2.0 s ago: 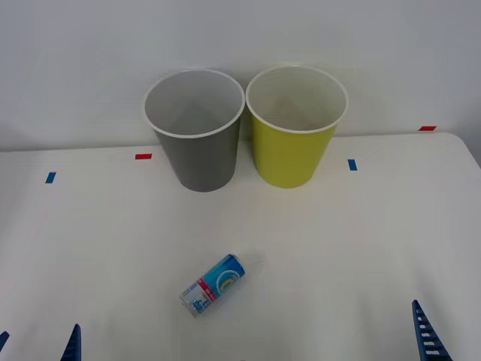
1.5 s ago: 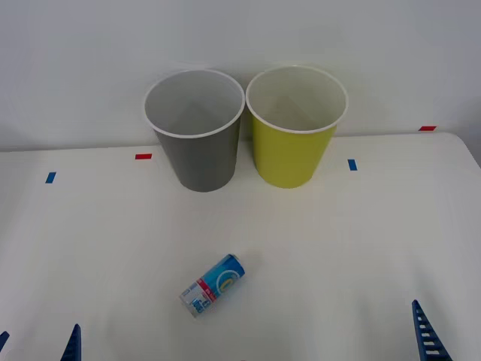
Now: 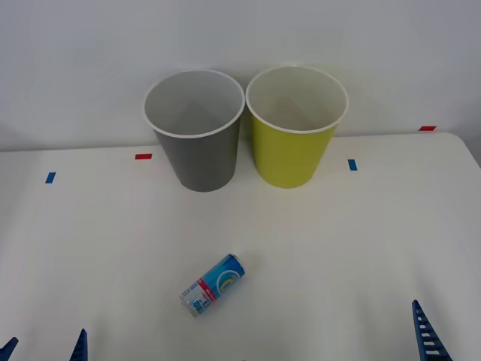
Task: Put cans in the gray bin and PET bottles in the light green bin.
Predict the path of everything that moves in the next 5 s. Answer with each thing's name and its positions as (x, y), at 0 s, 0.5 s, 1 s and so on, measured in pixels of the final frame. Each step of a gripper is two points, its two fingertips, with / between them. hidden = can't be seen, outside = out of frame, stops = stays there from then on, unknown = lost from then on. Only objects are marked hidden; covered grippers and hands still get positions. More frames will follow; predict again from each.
robot's left gripper: (80, 333)/(17, 339) (94, 334)/(34, 326) (119, 323)/(72, 295) (131, 320)/(90, 284) (133, 307)/(96, 268) (145, 294)/(113, 251) (154, 299)/(126, 252) (153, 298)/(126, 252) (169, 295)/(140, 251) (179, 288)/(151, 246) (199, 287)/(169, 246)

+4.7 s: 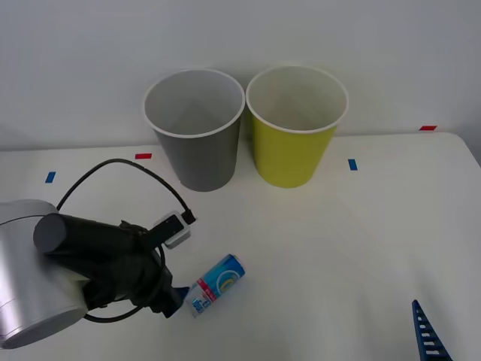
robot's left gripper: (185, 288)/(156, 246) (206, 287)/(175, 248) (223, 292)/(190, 252) (235, 289)/(203, 250) (238, 287)/(205, 251) (246, 290)/(210, 257) (249, 292)/(211, 261) (246, 294)/(206, 268) (245, 298)/(205, 272) (240, 287)/(215, 271) (230, 279)/(229, 279)

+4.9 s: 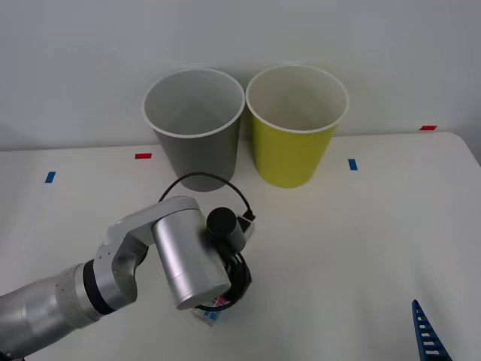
blue and white drink can: (221, 290) (220, 285) (212, 252) (206, 202) (174, 129) (146, 71) (152, 37) (183, 35) (202, 52) (204, 87) hidden
robot's left gripper: (231, 281)/(227, 278) (230, 271)/(229, 271) (222, 239)/(222, 238) (222, 186)/(221, 185) (191, 111)/(190, 110) (149, 45)/(148, 45) (157, 4)/(156, 4) (190, 9)/(189, 9) (206, 22)/(205, 22) (212, 24)/(194, 19) (226, 31)/(172, 15)

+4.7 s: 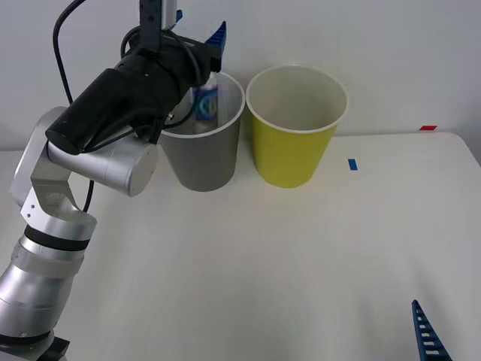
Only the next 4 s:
robot's left gripper: (222, 27)/(184, 16) (212, 46)/(157, 30) (162, 123)/(106, 107) (134, 187)/(78, 174) (113, 226)/(53, 213) (101, 285)/(37, 275) (77, 333)/(7, 328) (70, 340)/outside (70, 340)/outside

